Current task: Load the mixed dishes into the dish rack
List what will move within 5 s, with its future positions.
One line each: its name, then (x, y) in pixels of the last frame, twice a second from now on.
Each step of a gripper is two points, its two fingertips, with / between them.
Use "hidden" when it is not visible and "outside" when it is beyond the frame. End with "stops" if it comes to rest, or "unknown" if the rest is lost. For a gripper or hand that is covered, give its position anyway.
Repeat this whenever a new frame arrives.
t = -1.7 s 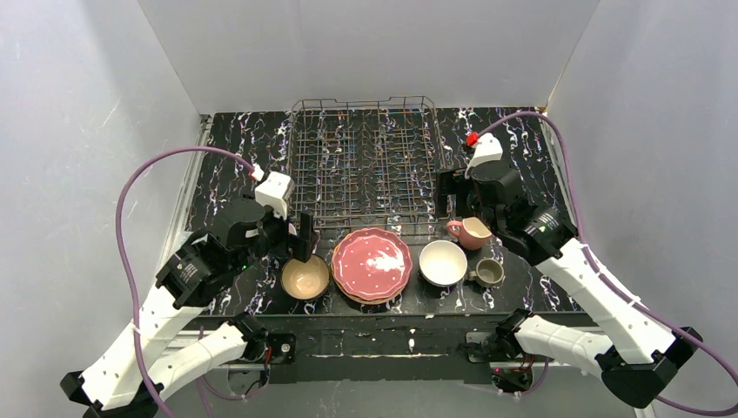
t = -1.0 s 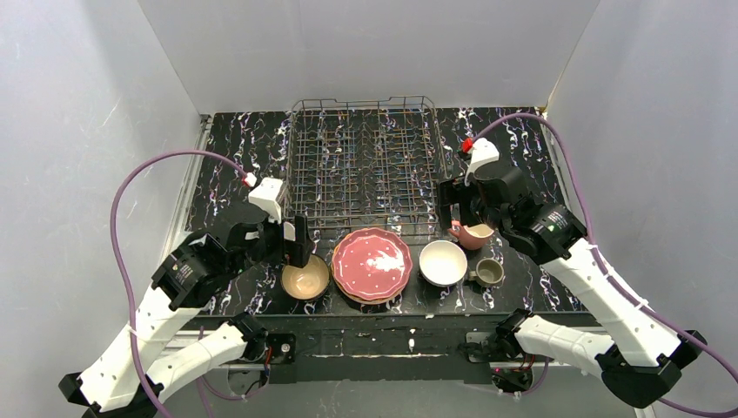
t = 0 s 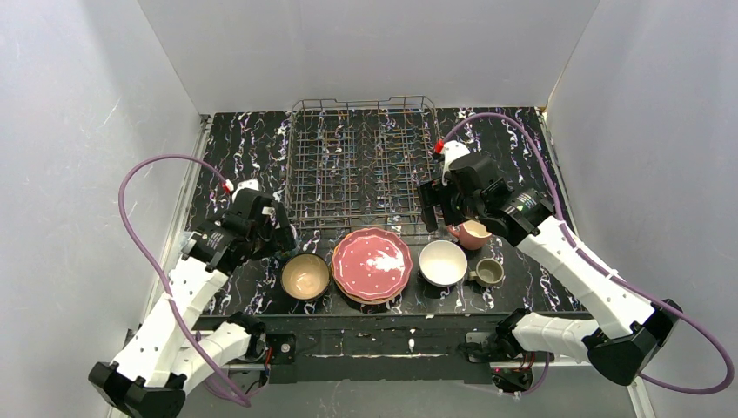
blue mug with yellow flower: (283, 241) (283, 241) (283, 241) (283, 241) (285, 242) (279, 241) (280, 237) (295, 239) (317, 245) (333, 249) (344, 249)
robot's left gripper: (258, 248)/(289, 242) (254, 250)/(282, 239) (255, 254)/(278, 241) (262, 254)/(278, 245) (270, 254)/(276, 250) (272, 252)/(273, 251) (262, 248)/(262, 247) (267, 239)/(267, 239) (292, 243)/(293, 243) (313, 248)/(313, 248) (327, 247)/(327, 247)
robot's right gripper: (422, 216)/(454, 205) (421, 220)/(453, 208) (421, 221)/(454, 208) (422, 223)/(454, 211) (422, 227)/(454, 215) (422, 228)/(454, 216) (420, 230)/(452, 218) (406, 236)/(434, 222) (370, 252)/(396, 236) (354, 246)/(379, 236) (352, 245)/(375, 239)

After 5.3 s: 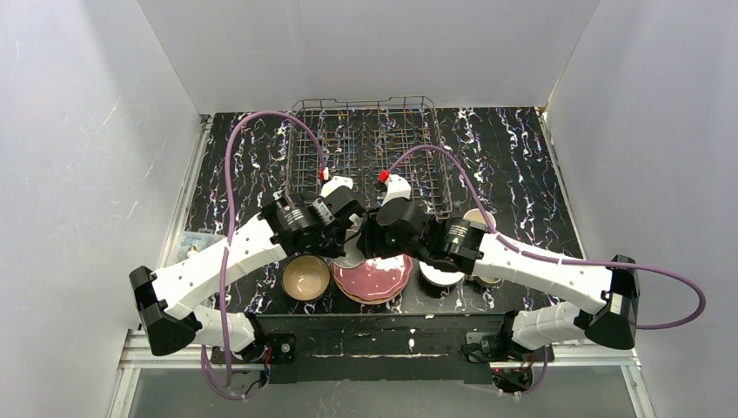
blue mug with yellow flower: (349, 249) (352, 249) (354, 249) (366, 241) (380, 233) (393, 224) (386, 208) (379, 195) (370, 187) (361, 182) (352, 185)
robot's left gripper: (334, 247)/(334, 248) (337, 248)/(337, 248) (339, 248)/(341, 249) (346, 240)/(364, 246) (334, 229)/(369, 240) (329, 223)/(358, 229) (335, 216)/(355, 214) (339, 208)/(349, 200) (343, 200)/(346, 192) (344, 193)/(344, 186) (346, 193)/(346, 187)
robot's right gripper: (357, 245)/(374, 241) (361, 245)/(369, 243) (364, 246)/(371, 244) (383, 254)/(384, 254) (400, 242)/(401, 242) (410, 224)/(411, 224) (402, 210)/(403, 210) (397, 195)/(397, 195) (388, 185)/(388, 186) (370, 192)/(370, 193) (362, 195)/(362, 196)

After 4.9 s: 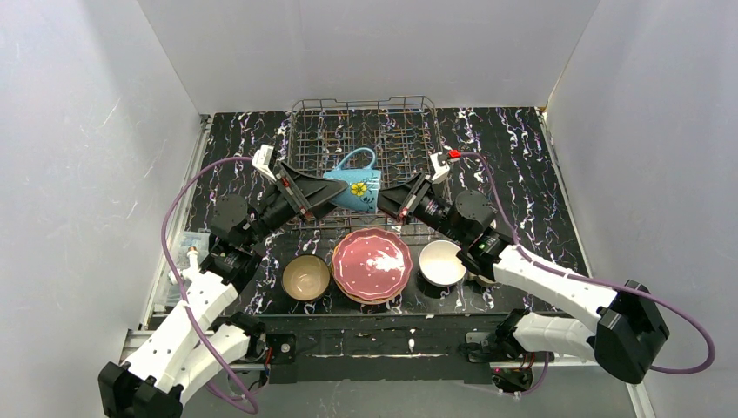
blue mug with yellow flower: (353, 185) (351, 186) (352, 186) (356, 188) (358, 183) (356, 172) (343, 156) (335, 141) (328, 136) (321, 136) (318, 139)
robot's left gripper: (345, 193)/(345, 186) (347, 194)/(346, 189) (348, 193)/(348, 189) (350, 195)/(351, 192) (350, 186)/(352, 184) (345, 176)/(350, 173) (327, 160)/(338, 154) (315, 140)/(334, 135) (311, 134)/(332, 131) (305, 128)/(326, 127) (304, 128)/(325, 128)
robot's right gripper: (365, 194)/(365, 195) (362, 196)/(362, 196) (363, 195)/(363, 196) (368, 199)/(368, 201) (380, 199)/(380, 204) (400, 202)/(402, 207) (410, 202)/(420, 203) (414, 208)/(427, 205) (417, 214)/(432, 208) stops

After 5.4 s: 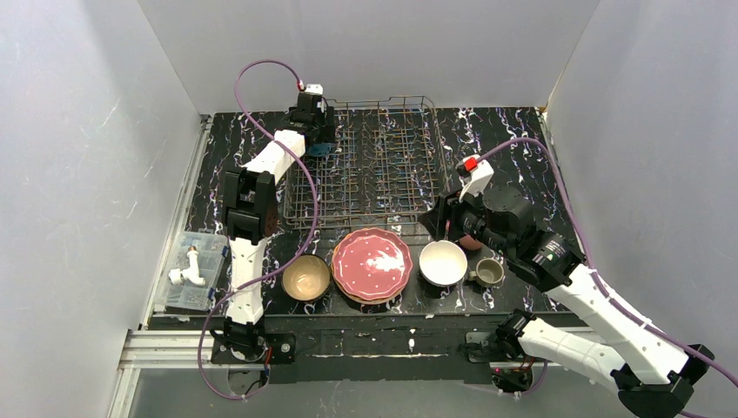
robot's left gripper: (305, 133)/(326, 134) (306, 134)/(327, 134) (304, 134)/(328, 135) (299, 128)/(328, 129) (293, 125)/(324, 125) (293, 138)/(326, 138) (296, 181)/(329, 183) (304, 218)/(336, 226) (311, 235)/(339, 245) stops
robot's right gripper: (418, 217)/(436, 209) (413, 217)/(437, 208) (411, 218)/(437, 209) (410, 217)/(438, 208) (411, 218)/(438, 210) (414, 228)/(441, 222) (435, 223)/(467, 219) (467, 211)/(499, 211) (486, 213)/(510, 215) (484, 220)/(501, 223) (485, 222)/(495, 223)

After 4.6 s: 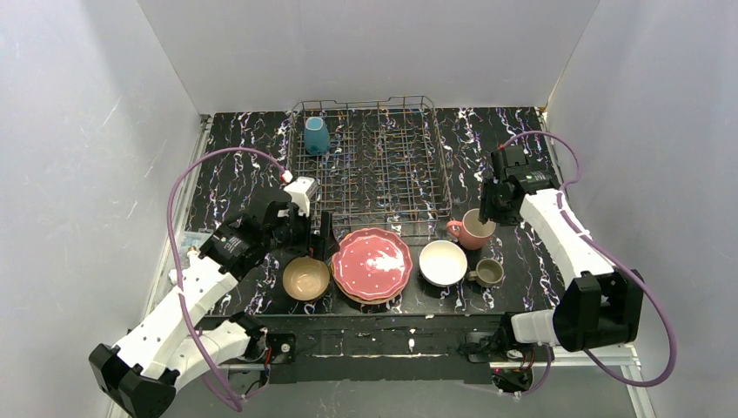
pink mug: (473, 231) (473, 230) (471, 228) (471, 223) (473, 215) (457, 201) (441, 187) (424, 169) (407, 155) (389, 155) (372, 161)
robot's left gripper: (310, 236)/(338, 247) (309, 235)/(337, 247) (308, 237)/(336, 248) (307, 236)/(335, 248) (307, 236)/(336, 248) (311, 234)/(339, 245) (320, 229)/(346, 241) (341, 215)/(361, 225) (356, 196)/(371, 201) (354, 177)/(362, 184) (350, 166)/(353, 180)
robot's right gripper: (484, 220)/(501, 223) (485, 222)/(495, 224) (490, 222)/(493, 223) (496, 222)/(496, 222) (504, 206)/(504, 206) (489, 197)/(489, 197) (461, 185)/(461, 185) (443, 173)/(443, 173) (426, 161)/(426, 161) (396, 171)/(396, 171) (385, 175)/(385, 175)

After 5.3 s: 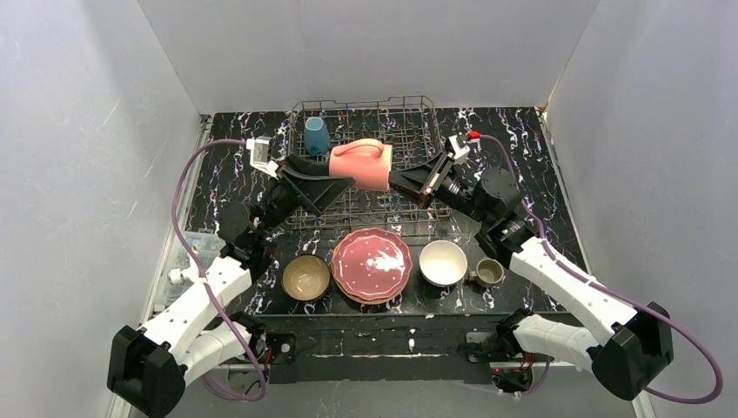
pink mug: (361, 165) (358, 166) (355, 167) (358, 168) (360, 166) (358, 156) (356, 151) (348, 151) (335, 154) (327, 156) (323, 156)
robot's left gripper: (349, 165)/(351, 180) (349, 163)/(350, 180) (351, 163)/(351, 179) (352, 164)/(353, 177) (354, 161)/(355, 175) (350, 150)/(352, 162) (343, 147)/(352, 158) (329, 145)/(345, 156) (322, 147)/(341, 155) (312, 150)/(333, 157) (305, 149)/(327, 156)
robot's right gripper: (384, 175)/(384, 175) (380, 176)/(380, 176) (378, 177)/(378, 177) (378, 178)/(378, 178) (383, 180)/(382, 184) (391, 184)/(389, 192) (401, 193)/(405, 199) (406, 201)/(414, 204) (415, 205)/(426, 206) (422, 205)/(435, 205) (425, 204)/(439, 203)

